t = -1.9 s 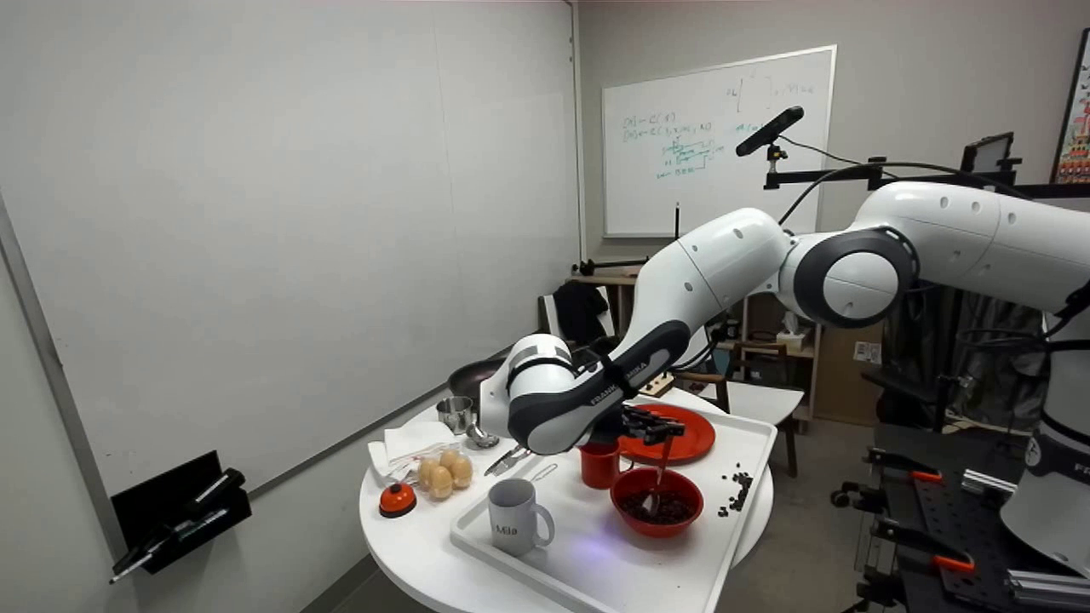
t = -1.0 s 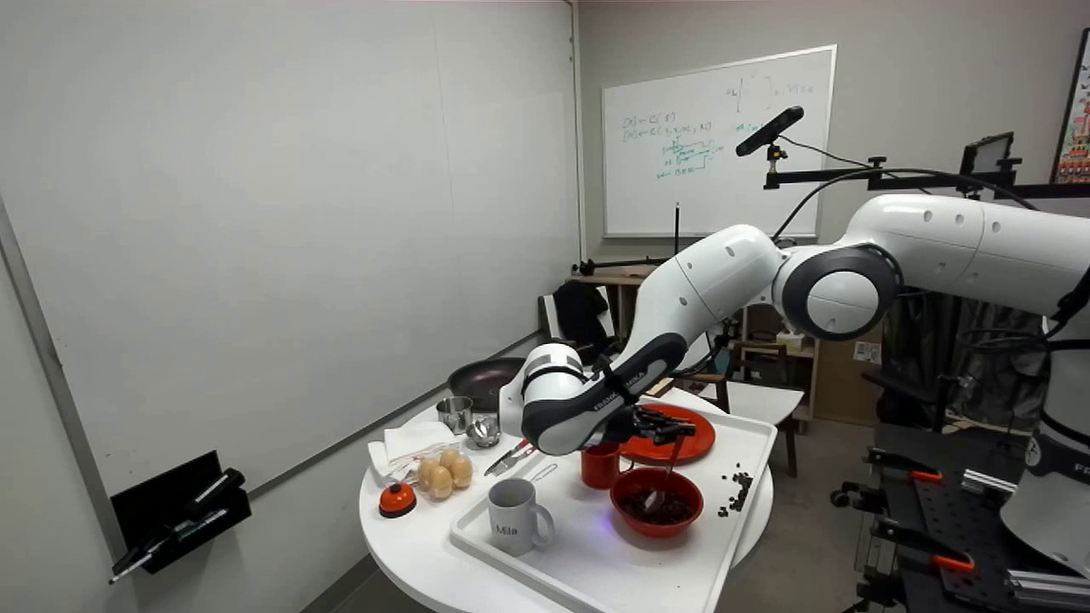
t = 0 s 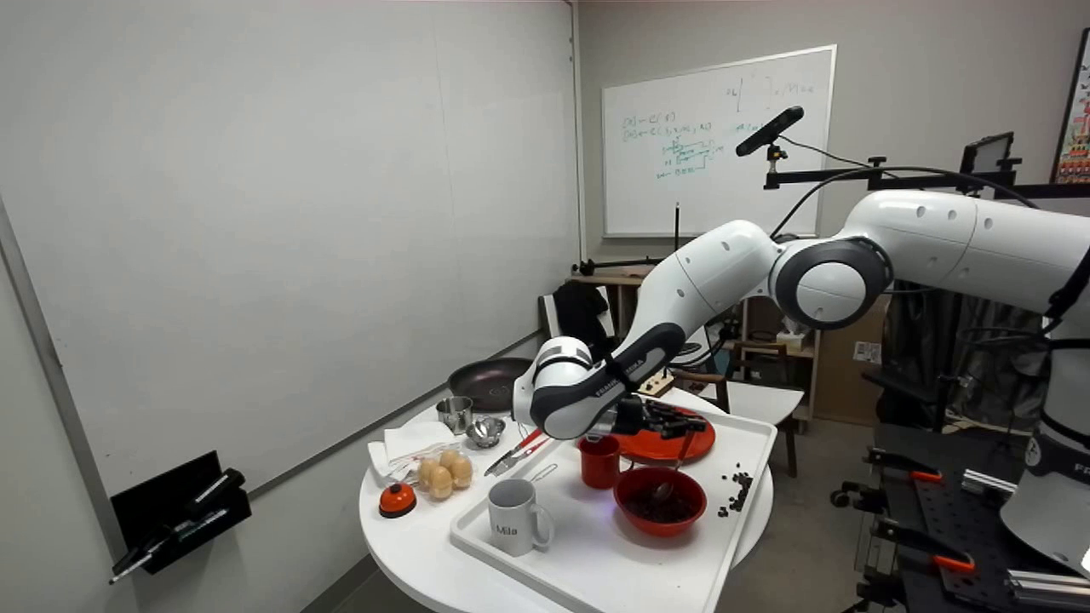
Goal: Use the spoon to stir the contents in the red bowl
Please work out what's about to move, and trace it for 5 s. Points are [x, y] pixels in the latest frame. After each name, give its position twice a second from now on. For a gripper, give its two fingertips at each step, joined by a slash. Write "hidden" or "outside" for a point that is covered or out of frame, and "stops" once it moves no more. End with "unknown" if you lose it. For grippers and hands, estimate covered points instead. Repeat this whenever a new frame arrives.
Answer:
gripper: [702, 419]/[706, 424] [699, 423]/[703, 427] [685, 422]/[690, 426] [695, 405]/[701, 409] [703, 394]/[709, 399] [713, 410]/[718, 415] [707, 417]/[713, 422] [691, 418]/[697, 423] [689, 414]/[694, 420] [702, 415]/[707, 419] [719, 421]/[724, 426]

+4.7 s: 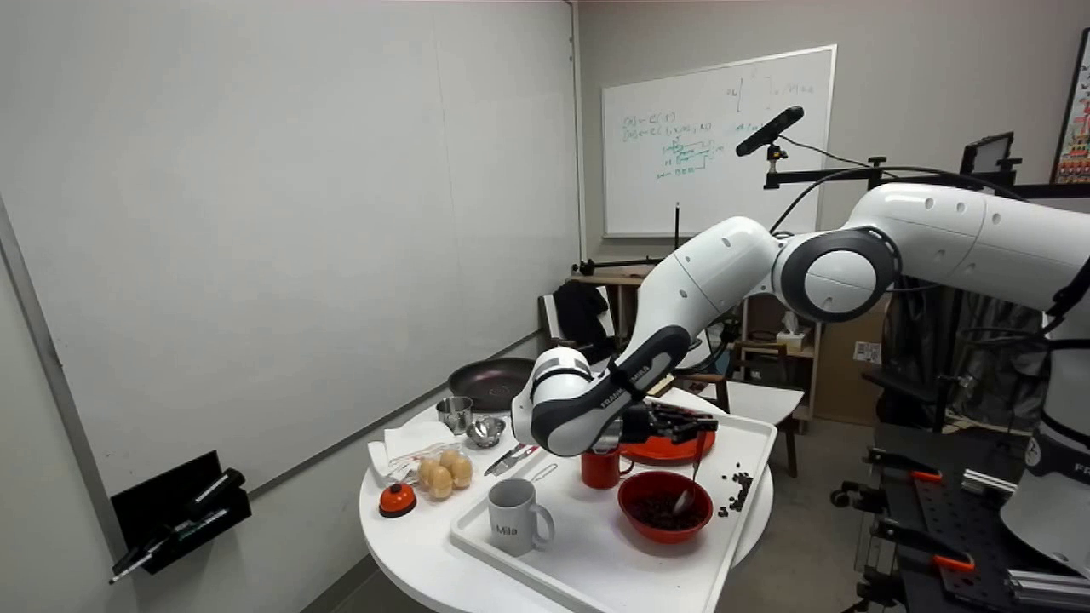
red-handled metal spoon: [693, 475] [695, 478] [688, 480] [675, 480] [680, 481] [688, 483] [700, 482] [706, 479] [688, 484] [673, 487] [678, 485]
gripper: [712, 418]/[716, 423] [719, 423]/[724, 427] [705, 427]/[710, 432] [689, 427]/[694, 433] [694, 427]/[699, 432] [711, 428]/[715, 433] [730, 430]/[733, 435] [738, 429]/[741, 434] [716, 439]/[720, 444] [701, 439]/[705, 445] [710, 435]/[714, 440]

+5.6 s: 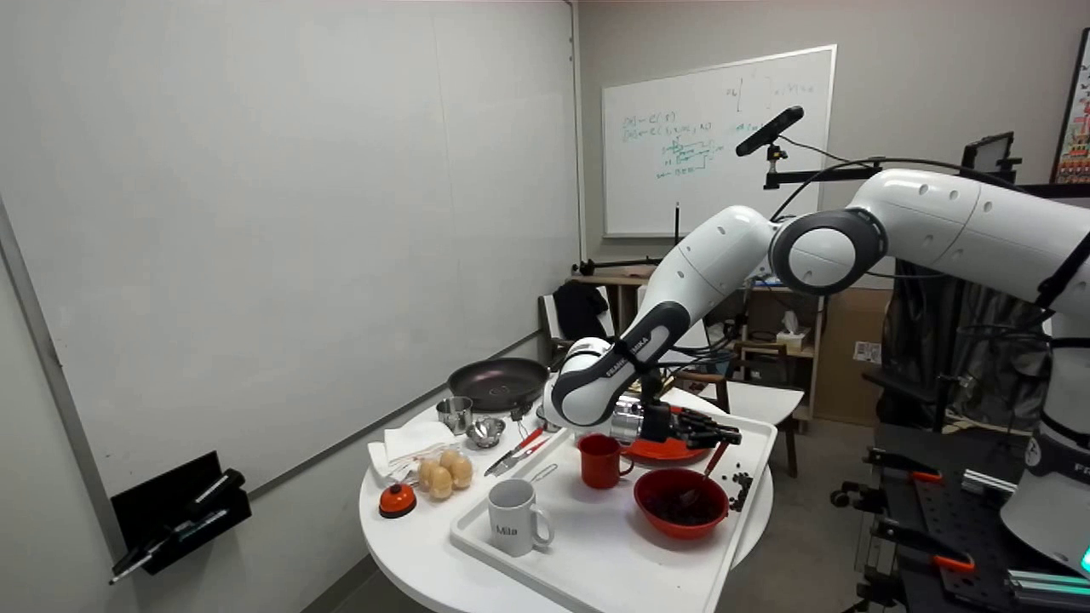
red-handled metal spoon: [703, 477] [699, 488] [683, 495] [678, 491] [671, 484] [675, 472] [679, 461] [675, 455] [655, 459] stops
red bowl with beans: [681, 504] [682, 510] [671, 516] [667, 515] [656, 509] stops
gripper: [738, 432]/[740, 437] [733, 443]/[736, 448] [714, 453]/[719, 458] [715, 446]/[718, 452] [707, 449]/[709, 454] [711, 427]/[714, 432] [729, 409]/[732, 413] [717, 422]/[720, 427] [693, 451]/[693, 456] [690, 458]/[689, 463] [721, 461]/[719, 466]

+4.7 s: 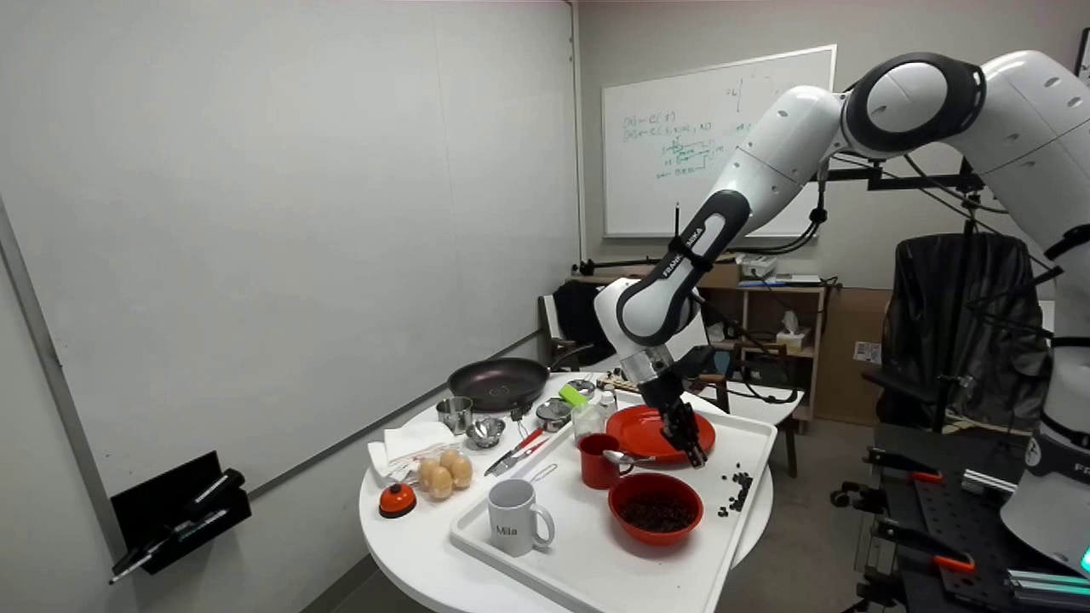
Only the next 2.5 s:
gripper: [701, 461]/[699, 466] [739, 460]/[737, 465] [742, 461]/[739, 465] [713, 464]/[711, 469] [706, 480]/[704, 485] [700, 486]/[698, 491]

